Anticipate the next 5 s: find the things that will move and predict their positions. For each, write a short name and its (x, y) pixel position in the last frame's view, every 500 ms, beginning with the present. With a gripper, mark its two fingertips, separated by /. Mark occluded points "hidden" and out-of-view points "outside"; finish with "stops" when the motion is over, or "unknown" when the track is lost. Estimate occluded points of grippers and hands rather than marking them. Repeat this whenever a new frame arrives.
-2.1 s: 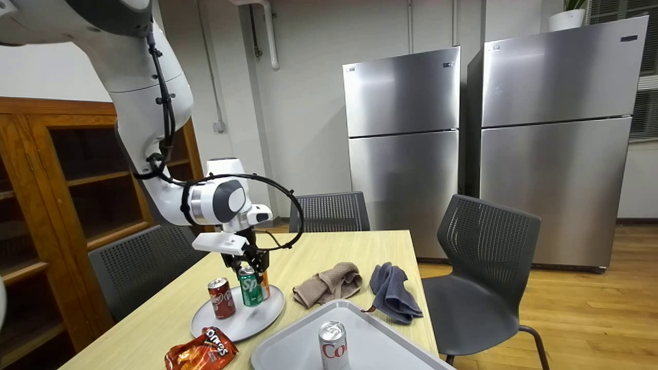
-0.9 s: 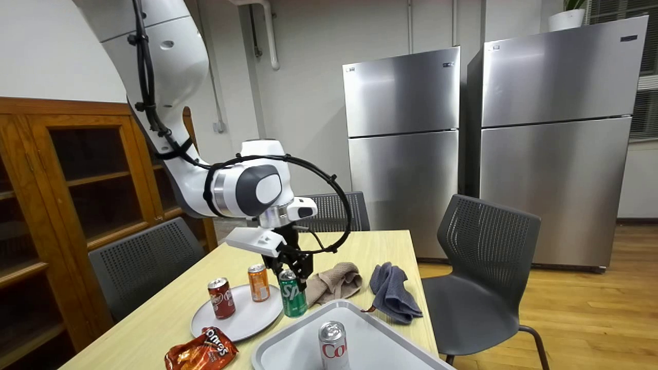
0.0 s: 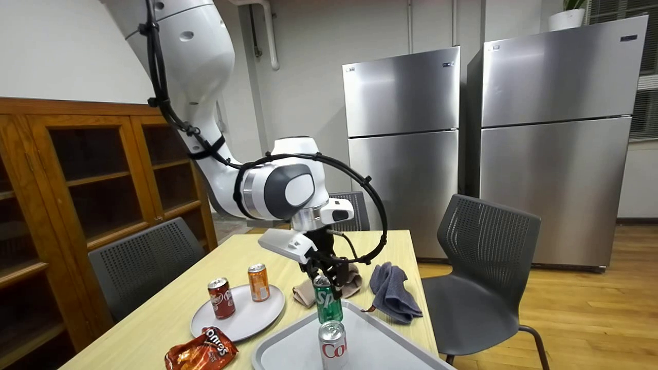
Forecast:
green Sprite can: (328, 301) (343, 307) (353, 315) (361, 322) stops
gripper: (338, 297)/(319, 290) (353, 303)/(334, 295) (367, 315)/(348, 306) (373, 321)/(354, 311) (370, 319)/(349, 306) (370, 300)/(344, 286) (357, 286)/(331, 274) (335, 276)/(308, 267) (323, 273)/(296, 265) (324, 274)/(297, 266) (317, 259)/(290, 254)

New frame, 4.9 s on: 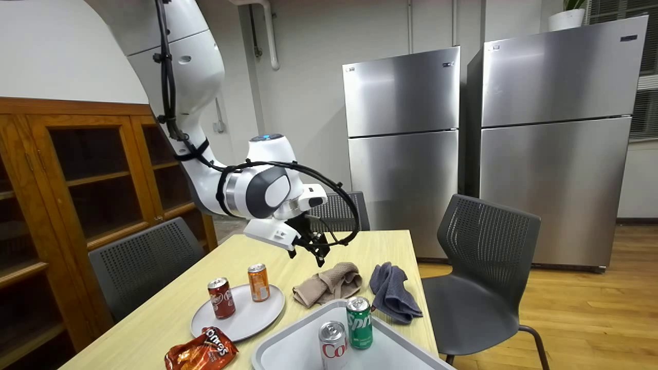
gripper: (321, 264)/(294, 258) (306, 252)/(280, 246) (295, 254)/(270, 249) (282, 254)/(256, 250) (276, 259)/(250, 255) (274, 264)/(247, 260) (270, 267)/(244, 264) (272, 269)/(245, 269) (274, 270)/(247, 272) stops

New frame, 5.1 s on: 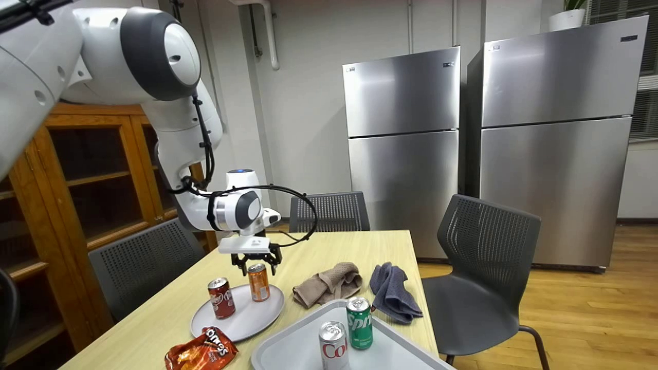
orange soda can: (259, 283) (259, 283) (259, 283) (259, 277) (264, 267) (271, 268) (276, 278) (281, 288) (287, 297) (294, 309) (294, 321)
gripper: (274, 273)/(247, 274) (271, 274)/(247, 276) (268, 275)/(250, 277) (268, 270)/(250, 271) (273, 259)/(254, 261) (282, 259)/(263, 260) (288, 264)/(268, 265) (292, 277)/(271, 277) (299, 290)/(277, 287) (308, 302)/(286, 298) (307, 314)/(286, 308)

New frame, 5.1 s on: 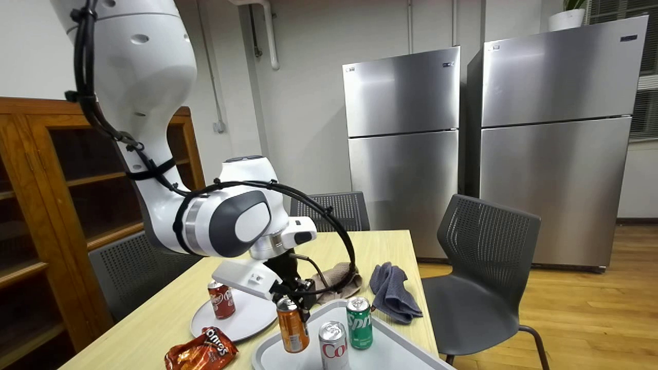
orange soda can: (293, 325) (291, 338) (293, 348) (295, 356) stops
gripper: (305, 318)/(284, 312) (303, 331)/(283, 323) (304, 342)/(285, 334) (307, 351)/(288, 341) (309, 353)/(290, 342) (310, 354)/(291, 343) (317, 343)/(289, 328) (313, 322)/(285, 309) (301, 298)/(273, 287) (272, 277)/(243, 270) (255, 267)/(226, 262)

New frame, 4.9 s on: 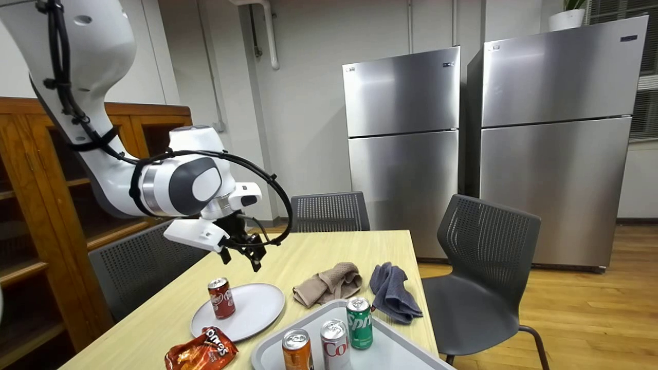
gripper: (258, 268)/(229, 263) (252, 268)/(224, 264) (253, 268)/(224, 264) (253, 268)/(224, 264) (253, 268)/(224, 264) (250, 269)/(221, 266) (249, 270)/(219, 270) (240, 272)/(211, 273) (233, 273)/(204, 274) (233, 278)/(205, 281) (236, 285)/(207, 288)

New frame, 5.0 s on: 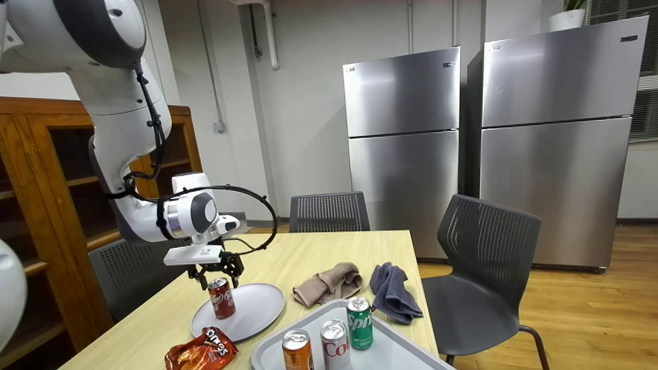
dark red Dr Pepper can: (221, 298) (221, 298) (221, 298) (236, 289) (252, 279) (268, 273) (287, 282) (303, 291) (305, 299) (308, 306) (310, 313)
gripper: (236, 285)/(207, 288) (237, 288)/(208, 291) (232, 291)/(211, 294) (233, 289)/(214, 292) (251, 269)/(233, 272) (278, 266)/(260, 268) (298, 274)/(280, 274) (314, 286)/(296, 285) (323, 293)/(305, 290) (319, 301)/(301, 297) (318, 310)/(300, 304)

